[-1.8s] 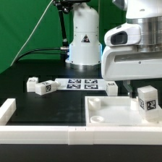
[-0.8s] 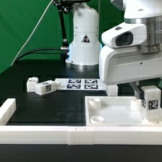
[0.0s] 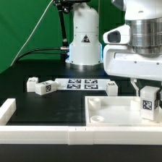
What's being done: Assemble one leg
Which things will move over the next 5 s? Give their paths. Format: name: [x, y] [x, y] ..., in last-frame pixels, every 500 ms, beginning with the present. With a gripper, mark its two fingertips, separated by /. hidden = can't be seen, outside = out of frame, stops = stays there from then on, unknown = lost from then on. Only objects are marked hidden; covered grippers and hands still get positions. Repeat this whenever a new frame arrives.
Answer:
gripper: [144, 96]/[158, 98] [151, 95]/[161, 99] [141, 95]/outside [134, 101]/outside [134, 102]/[160, 96] [141, 100]/[154, 98] [143, 100]/[158, 101] [147, 98]/[157, 102] [143, 96]/outside [141, 100]/outside [140, 102]/outside

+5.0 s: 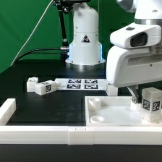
gripper: [140, 102]/outside [146, 101]/[159, 98] [144, 100]/[159, 100] [146, 99]/[158, 102] [150, 98]/[159, 103] [143, 97]/outside [142, 100]/outside [141, 103]/outside [147, 102]/[159, 100] [145, 101]/[160, 101] [146, 100]/[160, 103]

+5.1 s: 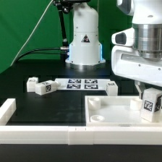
gripper: [147, 100]/[159, 103] [148, 100]/[159, 104] [138, 100]/outside [137, 103]/outside [144, 103]/[157, 101] [144, 102]/[157, 101] [143, 100]/[157, 103] [145, 100]/[155, 104] [136, 99]/outside [135, 102]/outside [135, 104]/[161, 100]

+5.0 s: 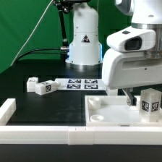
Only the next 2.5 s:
white table leg with markers: [150, 107] [148, 107] [145, 107] [142, 106] [138, 106] [135, 106]
white square tabletop: [122, 112] [121, 112] [119, 112] [116, 111] [113, 111] [111, 110]
gripper: [135, 104]/[161, 100] [142, 103]/[154, 101] [140, 102]/[154, 102] [135, 100]/[148, 104] [125, 98]/[136, 103] [120, 96]/[143, 107]

